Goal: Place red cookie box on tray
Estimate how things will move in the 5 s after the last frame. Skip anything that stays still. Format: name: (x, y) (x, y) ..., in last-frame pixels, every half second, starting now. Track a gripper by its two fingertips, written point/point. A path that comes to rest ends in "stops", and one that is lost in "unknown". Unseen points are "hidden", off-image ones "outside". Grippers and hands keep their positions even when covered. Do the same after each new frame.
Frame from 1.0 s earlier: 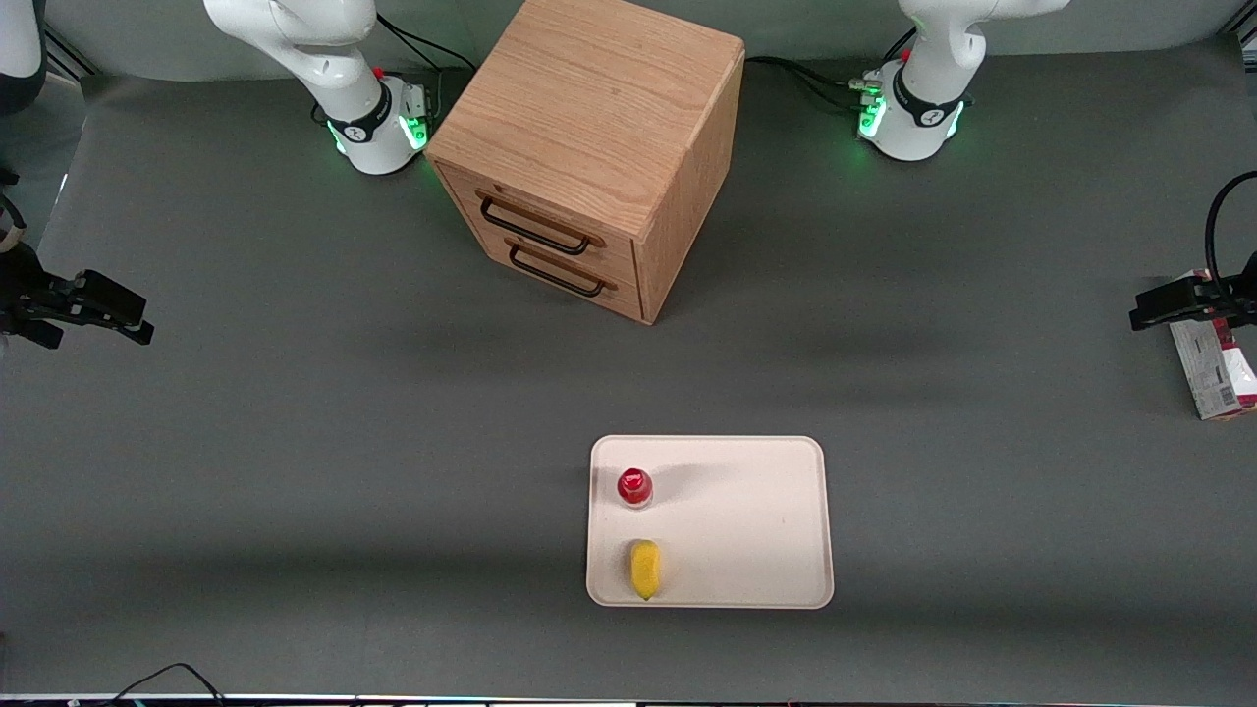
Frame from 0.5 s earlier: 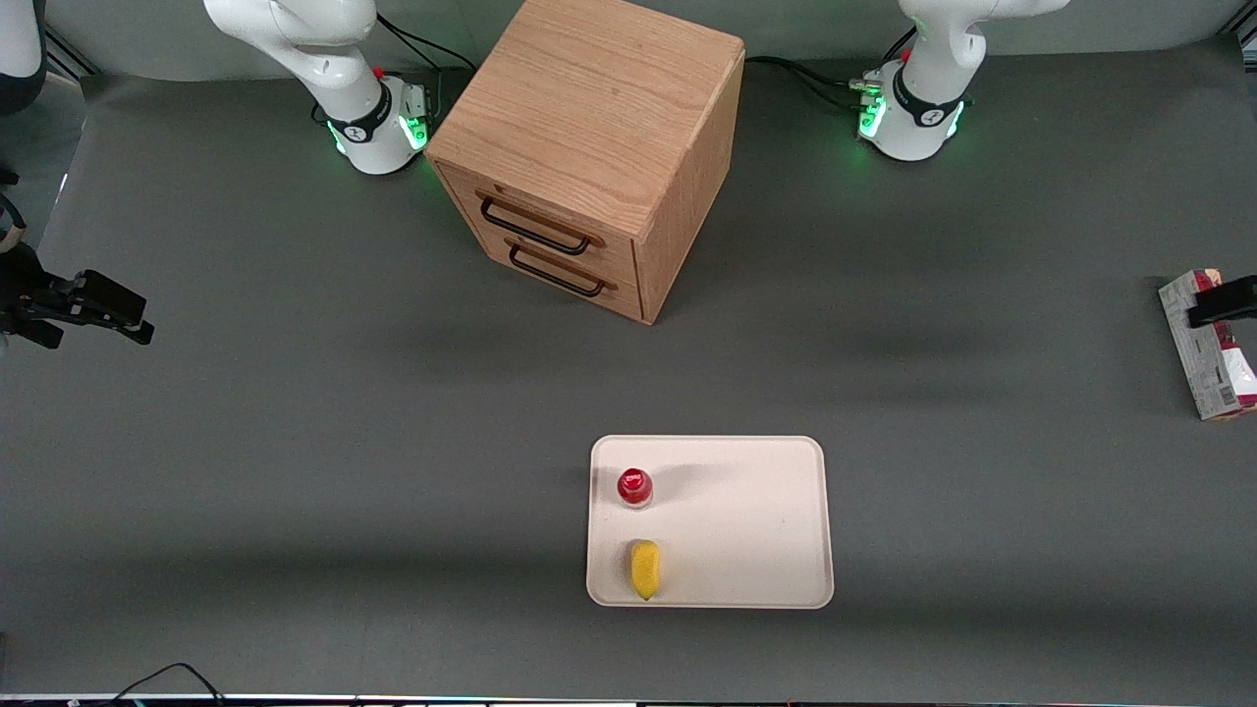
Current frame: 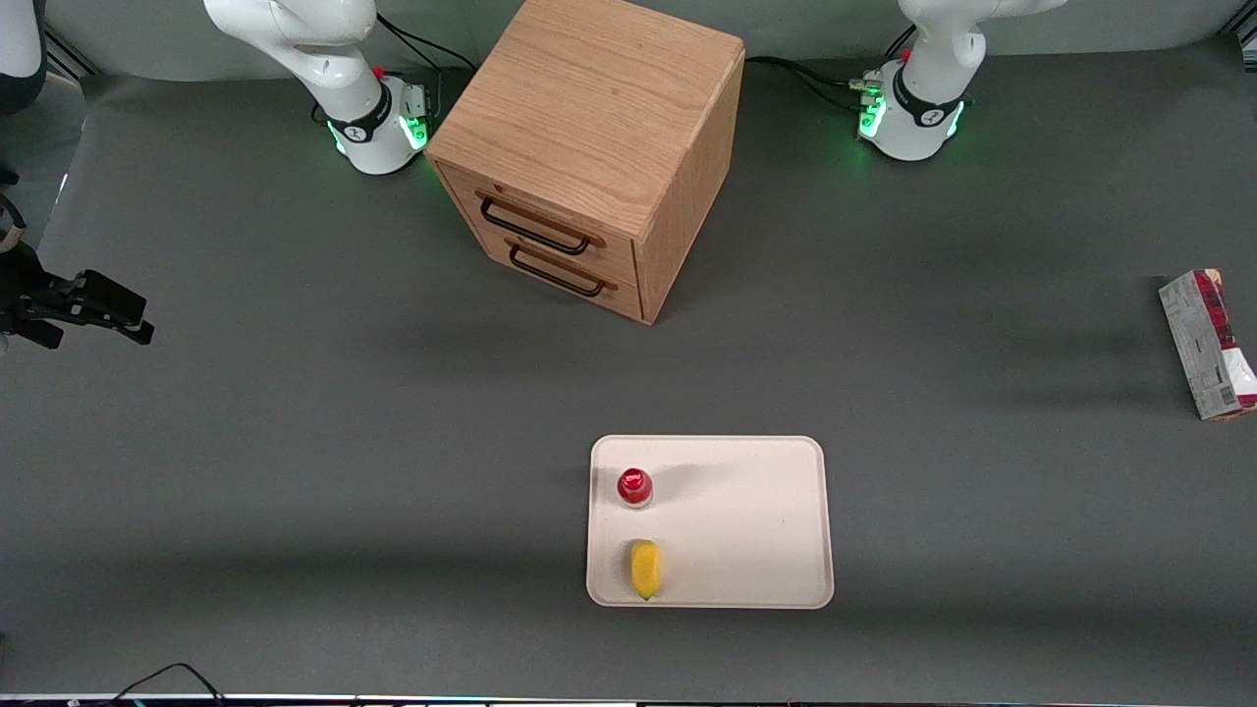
red and white cookie box: (1212, 346) (1212, 346) (1212, 346) (1211, 348) (1211, 351) (1213, 392) (1123, 454) (938, 487) (852, 506) (807, 519) (805, 522)
gripper: outside outside (1205, 335)/outside (1193, 345)/(1224, 344) (1205, 351)/(1210, 351) (1228, 396)/(1233, 396) (1109, 457)/(1114, 457) (907, 494)/(912, 494) (811, 511)/(815, 511) (800, 522)/(804, 521) (789, 523)/(817, 522)

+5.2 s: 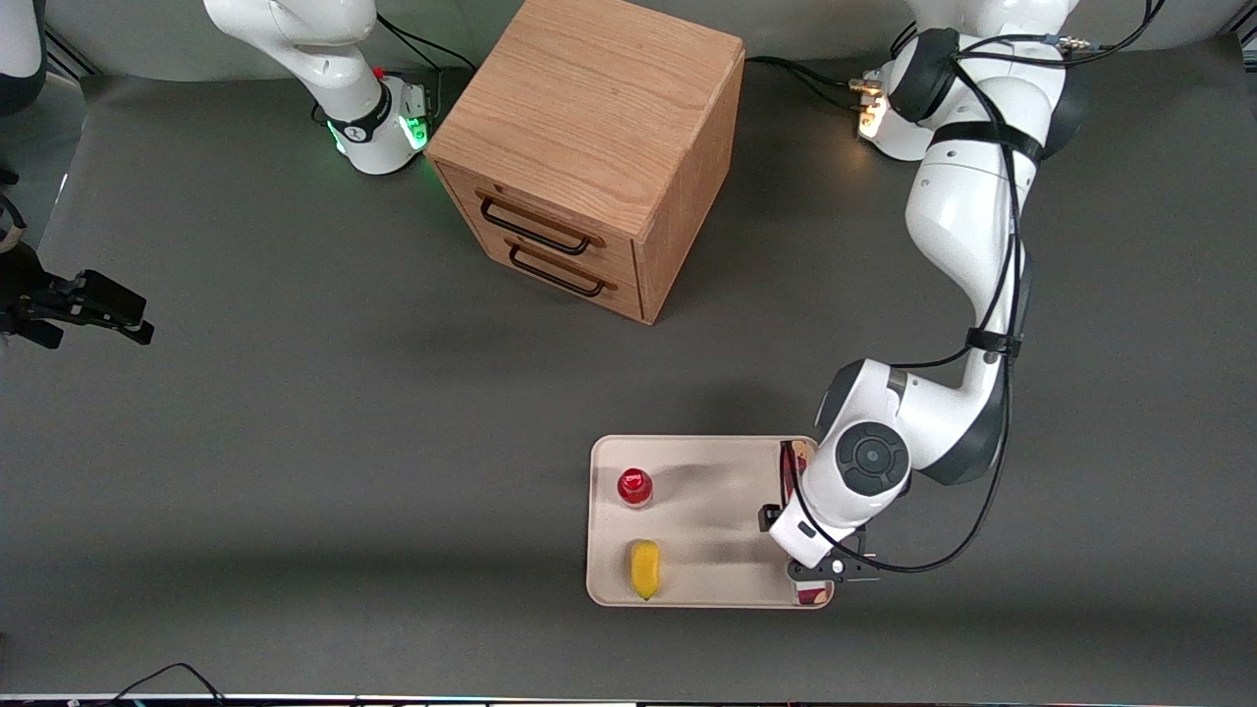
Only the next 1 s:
gripper: (781, 527)/(831, 524) (858, 505)/(926, 495) (1011, 424)/(1096, 420)

